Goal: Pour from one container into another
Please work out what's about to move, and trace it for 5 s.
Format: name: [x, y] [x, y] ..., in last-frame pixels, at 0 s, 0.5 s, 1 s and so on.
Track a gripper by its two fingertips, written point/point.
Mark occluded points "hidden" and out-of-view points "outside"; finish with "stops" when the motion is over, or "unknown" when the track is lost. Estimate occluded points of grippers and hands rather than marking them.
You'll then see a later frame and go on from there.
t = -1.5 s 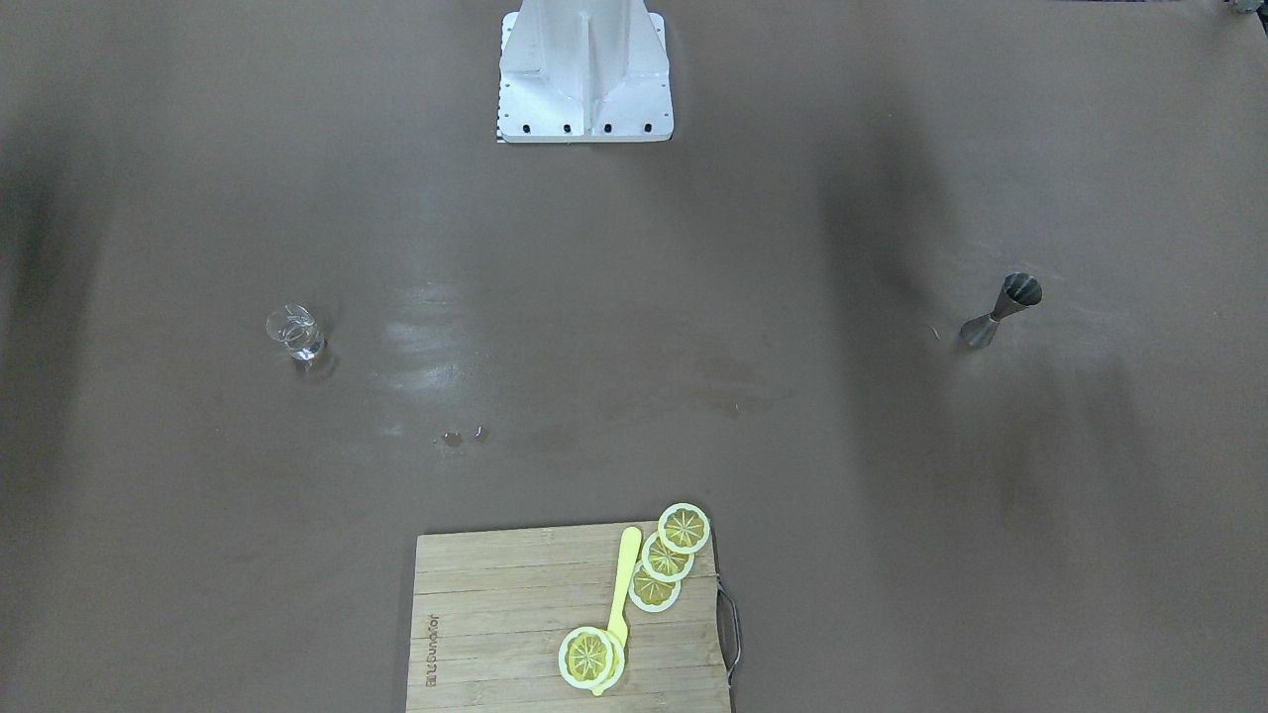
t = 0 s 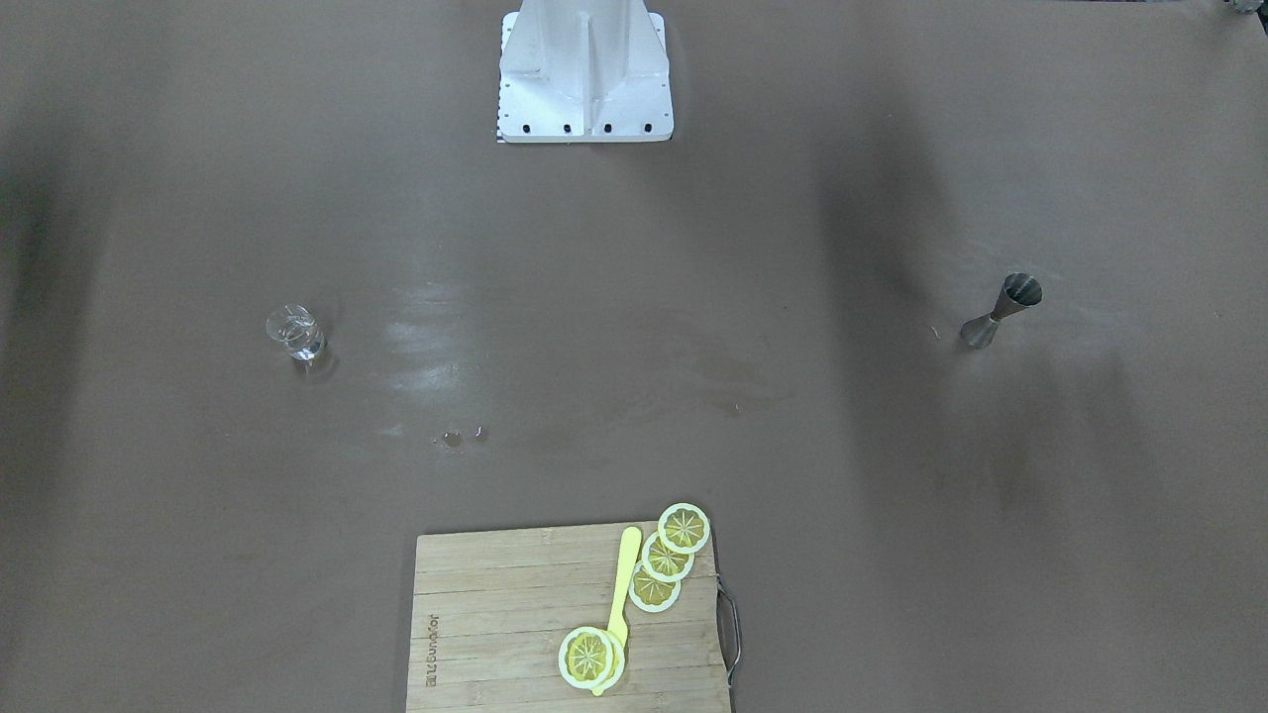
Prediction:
robot's right gripper: outside outside outside outside outside outside outside [31, 422]/outside [96, 400]/[25, 468] [169, 352]/[118, 426] [209, 321]/[172, 396]

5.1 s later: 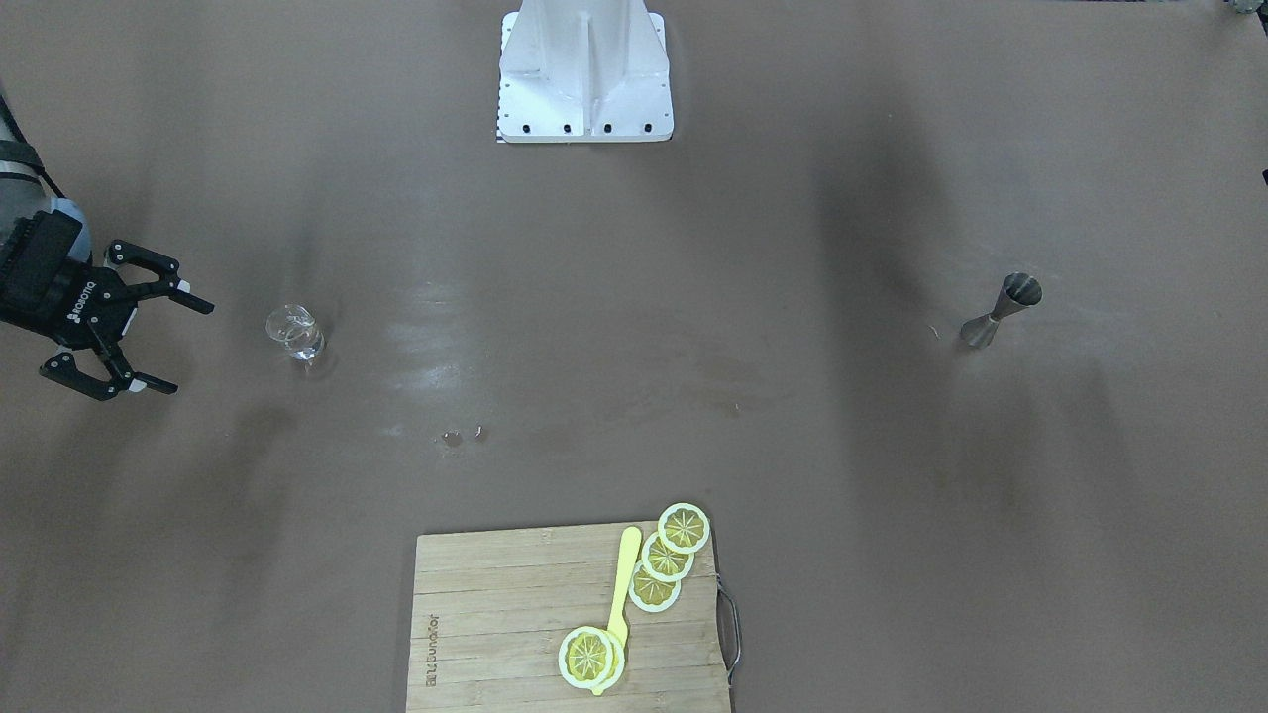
small clear glass cup: [297, 333] [297, 333] [297, 333] [297, 333] [297, 333] [297, 333] [296, 333] [296, 333] [293, 334] [283, 342] [266, 351]
robot's left gripper: outside outside/[1257, 194] outside/[1195, 217] [1192, 280]/[1104, 253] [1106, 270]/[1022, 237] [1123, 235]/[1027, 215] [1061, 210]/[970, 199] [1022, 160]/[940, 156] [1004, 152]/[930, 147] [982, 182]/[912, 178] [1016, 224]/[950, 225]
robot's right gripper: [214, 315]/[180, 388] [241, 285]/[223, 350] [257, 280]/[246, 343] [257, 298]/[246, 360] [277, 305]/[268, 368] [291, 307]/[283, 370] [302, 309]/[295, 371] [309, 310]/[302, 372] [312, 317]/[307, 366] [307, 327]/[303, 360] [277, 340]/[271, 375]

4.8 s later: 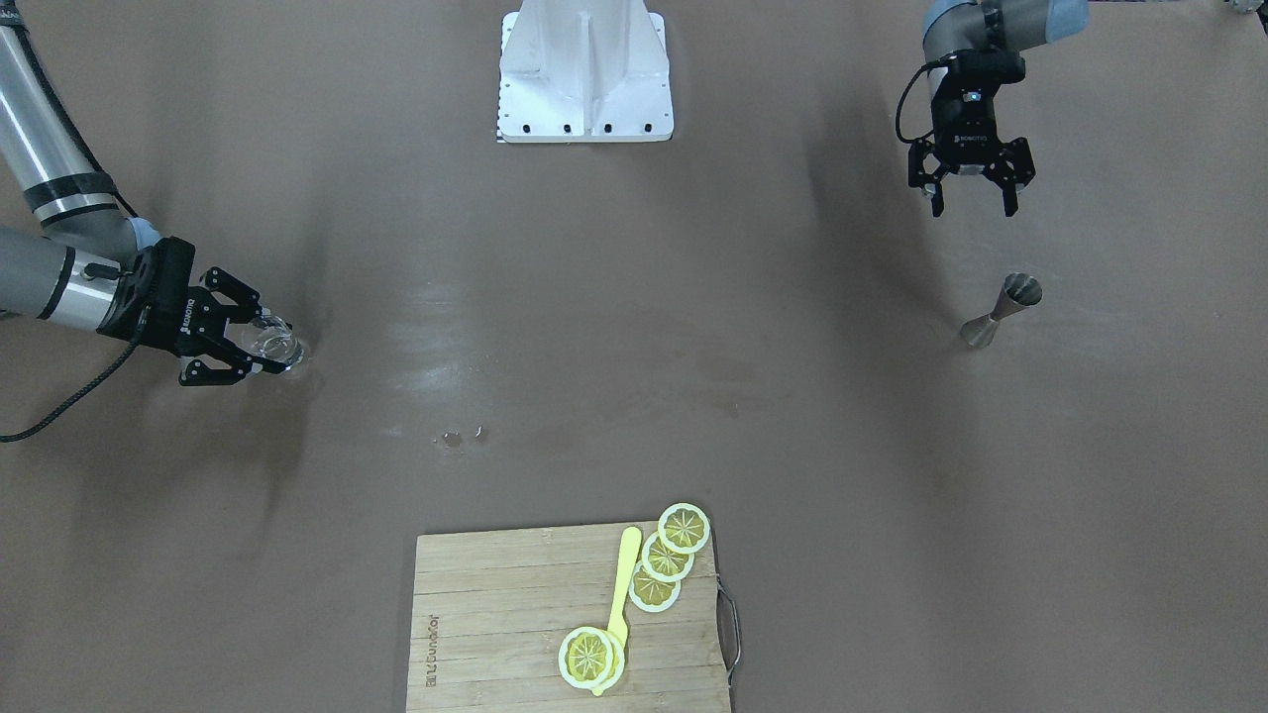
small clear glass cup: [275, 347] [246, 360] [216, 373] [211, 373] [212, 369] [214, 365] [221, 360] [231, 355] [238, 340] [239, 296] [255, 255]
steel double-cone jigger: [1001, 311] [1001, 311] [1001, 311] [1001, 311] [1001, 311] [1001, 311] [974, 291] [937, 264] [891, 242] [815, 235] [765, 234]
robot's left gripper: [1010, 214]/[941, 214] [1048, 243]/[983, 247] [1042, 268]/[978, 278] [1045, 293]/[983, 306] [1030, 309]/[974, 321] [1035, 314]/[991, 323] [1022, 317]/[1002, 320] [997, 290]/[977, 293] [903, 258]/[881, 260] [820, 250]/[799, 251] [779, 260]/[760, 261]
robot's right gripper: [292, 333]/[286, 367] [249, 357]/[238, 393] [237, 368]/[226, 405] [227, 372]/[216, 411] [231, 372]/[218, 414] [241, 355]/[227, 399] [247, 353]/[233, 397] [256, 351]/[242, 395] [269, 335]/[255, 380] [267, 296]/[251, 342] [279, 238]/[261, 285]

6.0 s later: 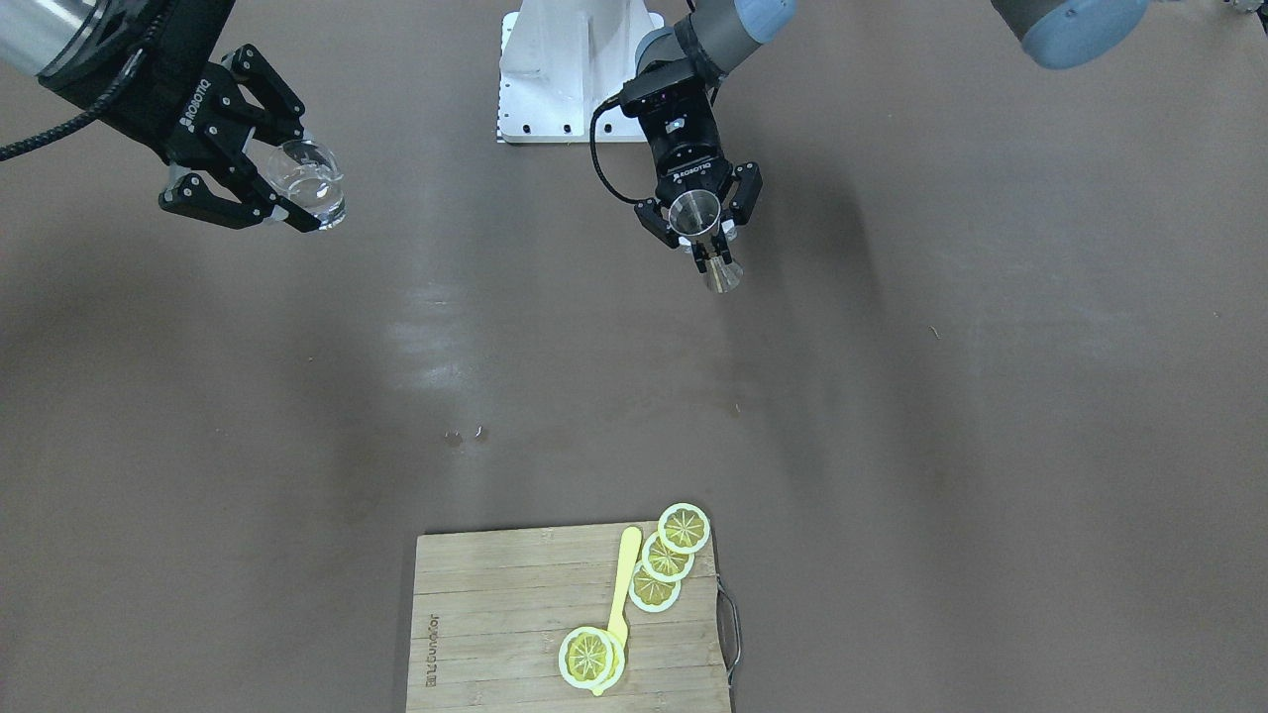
small clear glass cup: [307, 182] [334, 177] [360, 172] [381, 169] [386, 172] [404, 184] [426, 197] [449, 216] [473, 238] [498, 260] [502, 277]
steel double-cone jigger: [705, 240] [692, 265] [680, 291] [667, 309] [654, 300] [657, 300] [663, 301] [663, 314] [660, 335] [656, 356] [643, 360]
robot's left gripper: [725, 263]/[705, 270] [714, 304]/[695, 312] [715, 335]/[696, 345] [687, 329]/[668, 339] [672, 324]/[651, 330] [670, 328]/[649, 331] [678, 327]/[657, 332] [690, 330]/[670, 336] [690, 351]/[671, 356] [677, 378]/[658, 382] [652, 393]/[632, 396]
robot's right gripper: [336, 180]/[320, 227] [374, 172]/[363, 217] [392, 171]/[382, 216] [396, 166]/[386, 213] [398, 169]/[388, 216] [399, 174]/[389, 220] [429, 188]/[419, 236] [455, 207]/[446, 256] [486, 234]/[476, 284] [498, 250]/[488, 301] [510, 262]/[500, 313]

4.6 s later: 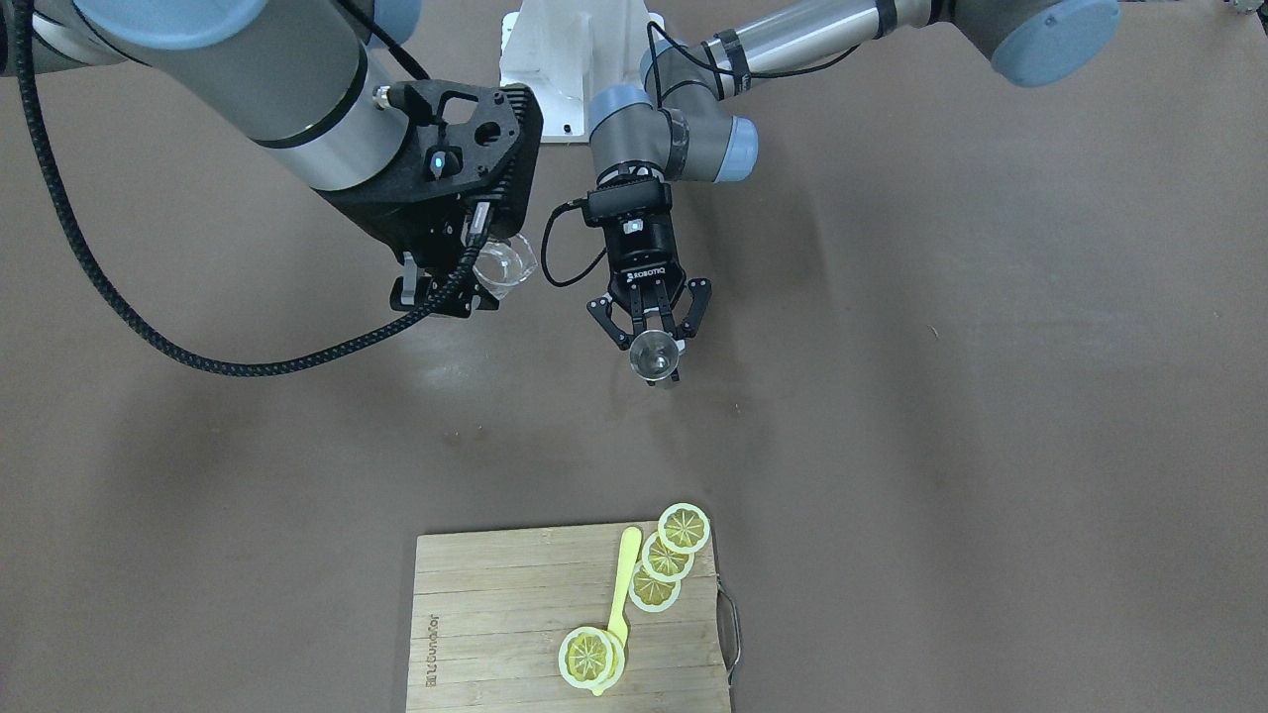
small clear glass cup: [501, 263] [502, 279] [509, 291] [526, 296] [542, 300] [541, 313] [536, 324] stops
steel double-cone jigger: [656, 358] [640, 360] [626, 357] [612, 348] [598, 338] [591, 332] stops
robot's left gripper: [674, 383]/[654, 387] [650, 392]/[630, 395] [643, 384]/[623, 386] [633, 377]/[612, 379] [615, 366]/[595, 367] [605, 357]/[585, 358] stops
robot's right gripper: [502, 253]/[492, 304] [509, 263]/[499, 314] [496, 291]/[489, 342] [515, 305]/[511, 356] [531, 302]/[535, 350] [524, 311]/[531, 359] [517, 322]/[524, 369] [520, 318]/[527, 364] [522, 308]/[530, 354] stops

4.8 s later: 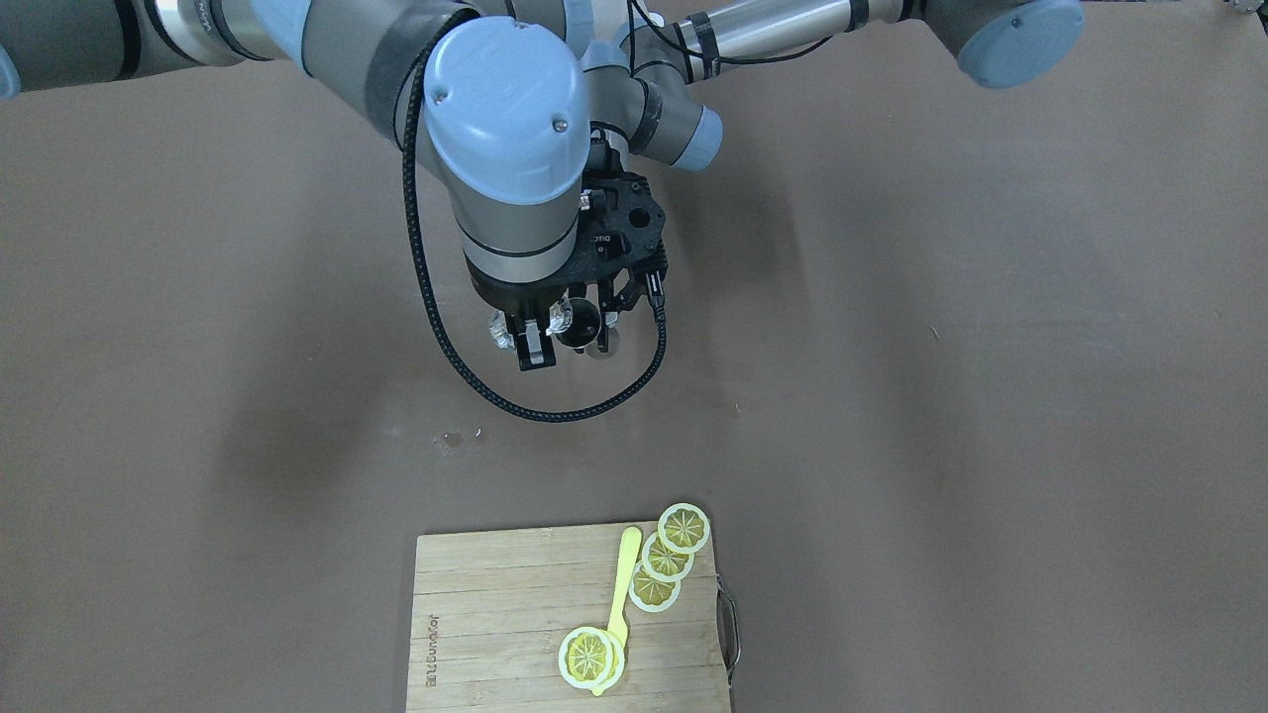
small clear glass cup: [531, 323] [533, 326] [535, 328] [534, 326] [529, 325] [526, 326] [509, 326] [475, 323] [378, 292] [273, 257] [213, 254]
steel double-cone jigger: [586, 327] [586, 327] [586, 327] [587, 327] [589, 327] [590, 328] [596, 330] [610, 334] [658, 338] [723, 339] [844, 331]
robot's left gripper: [602, 354]/[582, 355] [602, 354]/[582, 355] [602, 354]/[583, 355] [603, 355]/[584, 355] [604, 355]/[585, 356] [605, 355]/[585, 356] [606, 355]/[587, 356] [615, 359]/[595, 359] [680, 374]/[661, 374] [732, 372]/[713, 370] [867, 362]/[847, 360]
robot's right gripper: [521, 303]/[530, 349] [527, 313]/[537, 360] [519, 308]/[531, 355] [521, 304]/[534, 351] [515, 305]/[529, 352] [515, 306]/[530, 353] [506, 312]/[522, 359] [471, 316]/[486, 366] [387, 294]/[398, 345] [274, 254]/[277, 302] [211, 249]/[209, 295]

